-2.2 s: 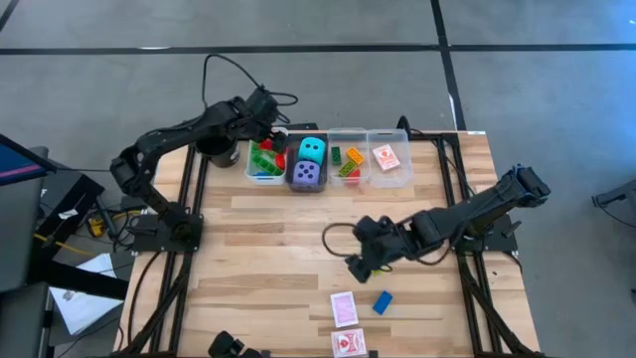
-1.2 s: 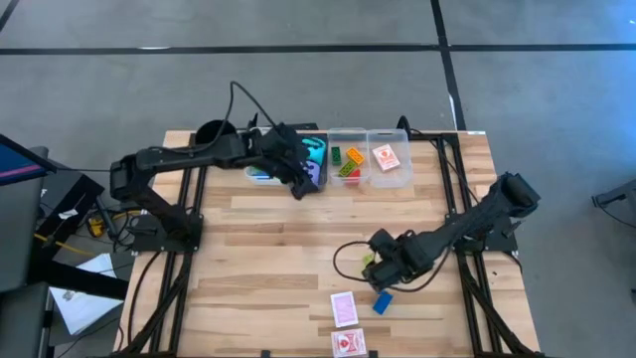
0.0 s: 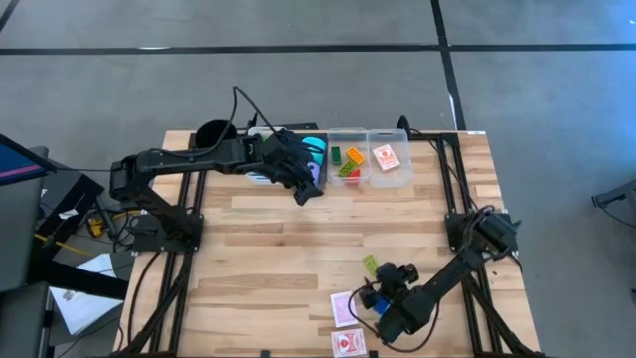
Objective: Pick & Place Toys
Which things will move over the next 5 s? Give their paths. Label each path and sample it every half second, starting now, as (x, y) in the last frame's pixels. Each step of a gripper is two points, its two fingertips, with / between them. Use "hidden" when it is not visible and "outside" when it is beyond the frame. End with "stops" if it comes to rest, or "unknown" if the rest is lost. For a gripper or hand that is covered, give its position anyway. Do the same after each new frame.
lime green toy brick: (373, 266) (373, 266) (372, 266) (378, 265) (382, 247) (369, 222) (354, 211) (345, 209) (342, 211) stops
robot's left gripper: (314, 181)/(322, 194) (313, 183)/(323, 194) (314, 186)/(323, 197) (314, 186)/(323, 197) (316, 185)/(324, 197) (316, 191)/(328, 195) (331, 198)/(340, 197) (333, 207)/(341, 207) (334, 205)/(343, 205) (341, 210)/(341, 211) (338, 211)/(339, 212)
robot's right gripper: (366, 278)/(386, 267) (367, 277)/(386, 266) (364, 273)/(381, 265) (373, 272)/(380, 269) (381, 252)/(388, 248) (370, 229)/(376, 222) (351, 219)/(357, 212) (344, 217)/(349, 209) (343, 219)/(347, 211) (342, 218)/(346, 211) (344, 224)/(347, 217)

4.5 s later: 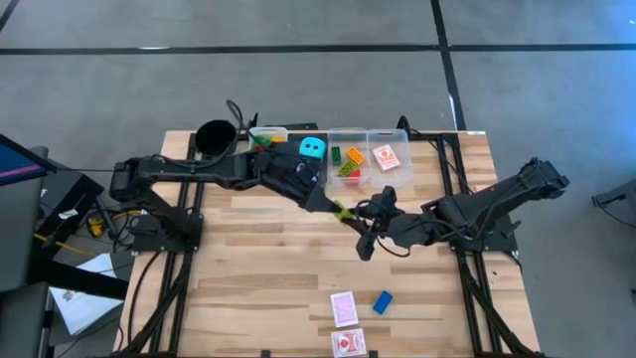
lime green toy brick: (342, 212) (339, 211) (338, 186) (339, 166) hidden hidden (338, 171) stops
robot's left gripper: (341, 210)/(341, 211) (338, 211)/(339, 212) (336, 185)/(338, 187) (344, 155)/(346, 156) (342, 155)/(345, 158) (351, 193)/(354, 198) (355, 258)/(353, 266) (351, 263)/(349, 270) (337, 268)/(334, 276) stops
robot's right gripper: (342, 218)/(346, 211) (344, 224)/(347, 217) (344, 226)/(347, 219) (344, 228)/(347, 220) (344, 228)/(348, 221) (350, 235)/(352, 227) (380, 262)/(385, 257) (375, 283)/(384, 284) (340, 317)/(362, 323) (366, 305)/(390, 309) (367, 298)/(390, 303)

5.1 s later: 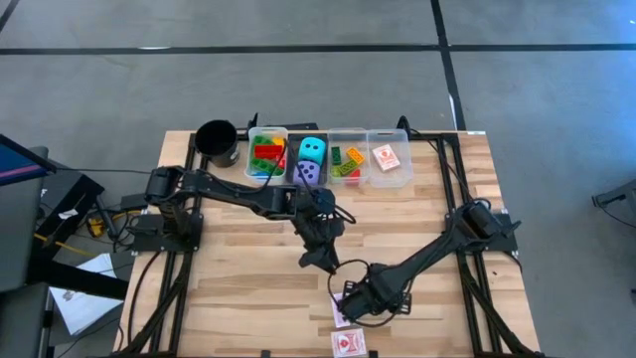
robot's left gripper: (337, 268)/(334, 275) (333, 268)/(331, 276) (334, 268)/(331, 276) (334, 268)/(331, 276) (334, 268)/(331, 276) (334, 268)/(331, 276) (334, 268)/(331, 276) (349, 264)/(347, 272) (362, 269)/(365, 277) (359, 277)/(363, 285) (360, 278)/(364, 286)
robot's right gripper: (365, 299)/(388, 305) (367, 298)/(390, 304) (373, 302)/(396, 308) (371, 304)/(394, 310) (368, 308)/(390, 314) (371, 308)/(380, 310) (375, 307)/(378, 307) (395, 302)/(396, 286) (423, 320)/(416, 302) (405, 310)/(396, 293) (390, 301)/(380, 286)

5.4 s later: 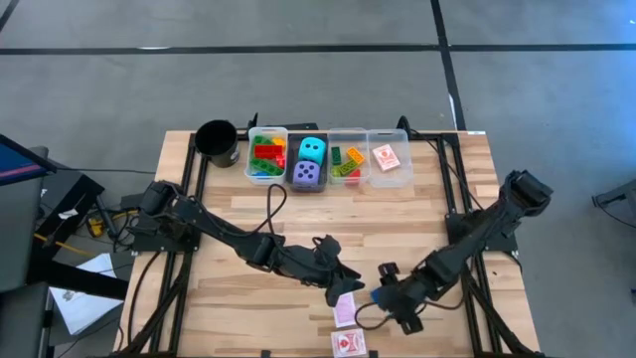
blue toy block: (382, 292) (382, 292) (382, 292) (382, 292) (382, 292) (382, 292) (382, 292) (380, 292) (379, 292) (366, 227) (356, 171)
robot's left gripper: (360, 278)/(364, 286) (370, 265)/(372, 272) (370, 258)/(373, 265) (368, 246)/(372, 254) (365, 234)/(370, 241) (365, 233)/(370, 240) (365, 234)/(370, 240) (365, 238)/(369, 244) (365, 237)/(369, 244) (365, 230)/(369, 238) (342, 179)/(348, 192)
robot's right gripper: (387, 317)/(380, 298) (408, 319)/(401, 299) (421, 292)/(413, 274) (415, 284)/(409, 266) (411, 289)/(403, 272) (398, 288)/(389, 272) (395, 299)/(386, 284) (384, 306)/(377, 293) (384, 309)/(379, 302) (357, 225)/(359, 220) (353, 166)/(358, 161)

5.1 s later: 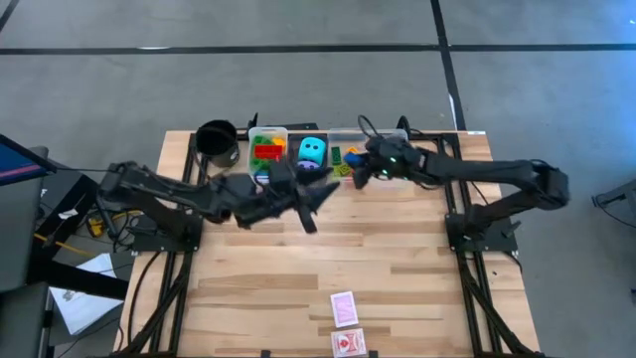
blue toy block: (354, 160) (341, 170) stops
robot's left gripper: (335, 170)/(342, 182) (317, 143)/(325, 153) (323, 156)/(329, 168) (319, 242)/(313, 256) (305, 253)/(295, 274) (323, 273)/(309, 291) (340, 278)/(328, 298) (321, 222)/(314, 244) (302, 174)/(301, 197) (294, 169)/(292, 194) (294, 169)/(292, 194)
robot's right gripper: (349, 162)/(354, 157) (332, 154)/(344, 143) (337, 162)/(350, 150) (340, 201)/(353, 194) (336, 240)/(350, 235) (347, 243)/(362, 240) (368, 250)/(386, 246) (344, 301)/(364, 300) (340, 324)/(362, 325) (342, 309)/(364, 305) (329, 302)/(352, 296)

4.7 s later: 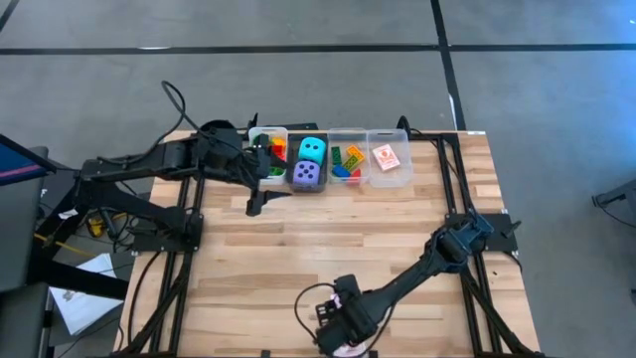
robot's right gripper: (337, 304)/(358, 299) (329, 304)/(356, 297) (333, 314)/(359, 308) (332, 317)/(358, 311) (332, 318)/(351, 315) (341, 285)/(341, 285) (332, 284)/(346, 281) (327, 287)/(352, 283) (326, 295)/(348, 289) (322, 305)/(344, 299) (324, 303)/(346, 297)

